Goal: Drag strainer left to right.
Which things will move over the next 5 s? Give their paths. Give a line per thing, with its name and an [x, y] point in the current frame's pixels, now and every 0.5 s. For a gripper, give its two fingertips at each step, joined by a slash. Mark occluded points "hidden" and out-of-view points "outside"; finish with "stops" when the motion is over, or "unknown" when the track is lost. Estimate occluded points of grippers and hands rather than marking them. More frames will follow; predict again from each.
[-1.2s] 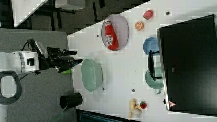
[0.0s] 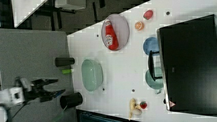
green oval strainer: [92, 75] [92, 75] [92, 75] [92, 75] [92, 75] [96, 75] [100, 75] [105, 75] [112, 74] [118, 73] [124, 71]
black robot gripper: [58, 80]/[65, 90] [77, 77]/[82, 87] [84, 75]/[87, 86] [89, 72]/[91, 84] [94, 69]/[96, 83] [98, 68]/[100, 82] [102, 67]/[104, 82] [108, 66]/[110, 81] [116, 65]/[117, 81] [123, 63]/[125, 79] [130, 60]/[132, 77]

